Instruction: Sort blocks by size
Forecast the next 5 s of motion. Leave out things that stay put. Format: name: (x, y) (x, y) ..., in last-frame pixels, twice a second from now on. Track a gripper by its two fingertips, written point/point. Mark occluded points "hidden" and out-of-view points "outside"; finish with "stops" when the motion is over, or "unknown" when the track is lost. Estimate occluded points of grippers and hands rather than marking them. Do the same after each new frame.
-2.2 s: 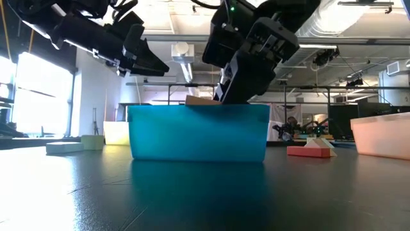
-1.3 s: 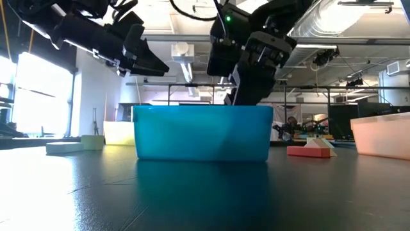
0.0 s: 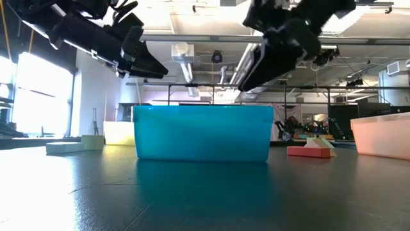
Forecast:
left gripper: (168, 72)/(163, 77) (170, 67)/(165, 73) (187, 74)/(181, 78) (211, 97)/(203, 98) (214, 113)/(206, 114) (216, 130)/(208, 130) (195, 121)/(189, 120) (167, 114)/(161, 113) (146, 122)/(135, 122) (149, 121)/(134, 121) (156, 107)/(144, 108)
right gripper: (242, 90)/(240, 87) (259, 63)/(260, 58) (273, 55)/(275, 48) (274, 60)/(276, 51) (275, 61)/(277, 52) (275, 62)/(278, 54) (276, 64)/(279, 56) (277, 66)/(279, 58) stops

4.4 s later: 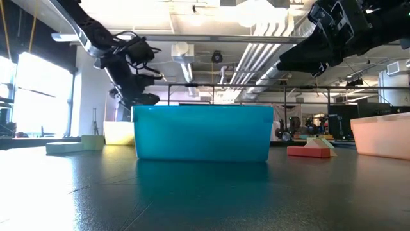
left gripper: (148, 123)/(133, 123) (155, 110)/(142, 111) (162, 97)/(151, 98) (168, 83)/(161, 86) (168, 85)/(161, 87) (168, 85)/(161, 88) (168, 85)/(161, 88) (167, 86)/(160, 89) stops
right gripper: (277, 67)/(279, 58) (277, 68)/(280, 60) (278, 69)/(280, 61) (278, 71)/(281, 62) (277, 68)/(280, 59) (279, 75)/(282, 68) (298, 72)/(302, 67) outside outside outside outside

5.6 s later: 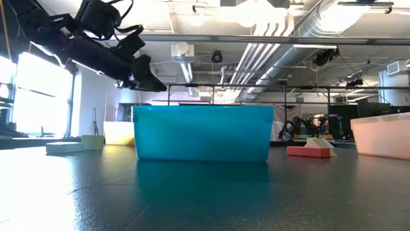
left gripper: (167, 89)/(160, 91) (166, 90)/(159, 91) (166, 90)/(159, 92) (166, 90)/(159, 92) (166, 90)/(159, 92) (165, 90)/(159, 92) (166, 90)/(159, 92) (169, 83)/(163, 86) (173, 64)/(170, 72) (167, 43)/(170, 56) (134, 33)/(131, 40)
right gripper: outside outside outside outside outside outside outside outside (332, 55)/(334, 59) (259, 32)/(256, 53) (172, 22)/(173, 44)

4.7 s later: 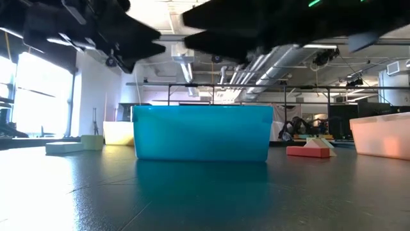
left gripper: (161, 35)/(165, 49) (116, 32)/(109, 34) (40, 71)/(35, 71) (64, 103)/(56, 107) (86, 116)/(73, 119) (94, 125)/(78, 128) (79, 130)/(66, 132) outside outside outside outside
right gripper: (182, 18)/(184, 42) (165, 24)/(165, 46) (167, 10)/(165, 35) (166, 11)/(165, 36) (166, 10)/(165, 36) (166, 11)/(165, 36) (166, 12)/(165, 38) (173, 8)/(171, 27) (181, 3)/(176, 17) (187, 0)/(181, 8) (187, 0)/(181, 11)

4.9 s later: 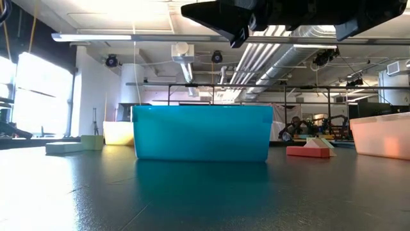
flat light blue block: (65, 148) (65, 148) (65, 148) (65, 148) (65, 148) (65, 148) (65, 148) (65, 148) (82, 147) (87, 147) (87, 147)
yellow block: hidden hidden hidden hidden hidden hidden hidden (8, 146) (96, 115) (125, 117) (126, 125)
left gripper: outside outside outside outside outside outside outside (3, 151)/(0, 146) (100, 117)/(93, 115) (129, 116)/(122, 115) (130, 95)/(124, 98)
right gripper: (187, 0)/(181, 10) (186, 0)/(181, 13) (186, 0)/(181, 15) (185, 0)/(181, 16) (184, 0)/(181, 17) (184, 0)/(181, 18) (184, 0)/(181, 18) (184, 0)/(181, 18) (184, 0)/(181, 15) (181, 1)/(182, 22) (176, 15)/(179, 35)

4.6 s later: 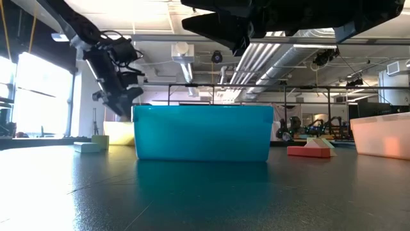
yellow block: (126, 119) (126, 126) (126, 133) (126, 141) stops
left gripper: (131, 118)/(123, 117) (130, 89)/(125, 93) (129, 59)/(126, 69) (129, 30)/(128, 45) (106, 39)/(108, 54) (93, 50)/(95, 62) (93, 58)/(95, 67) (93, 58)/(95, 67) (93, 58)/(95, 67) (94, 60)/(95, 69) (96, 67)/(95, 73)
right gripper: (181, 1)/(182, 24) (174, 19)/(179, 38) (168, 37)/(175, 52) (162, 55)/(172, 65) (157, 99)/(169, 104) (155, 131)/(168, 132) (158, 139)/(170, 139) (163, 139)/(173, 139) (167, 139)/(176, 139) (201, 128)/(208, 128) (279, 102)/(285, 101)

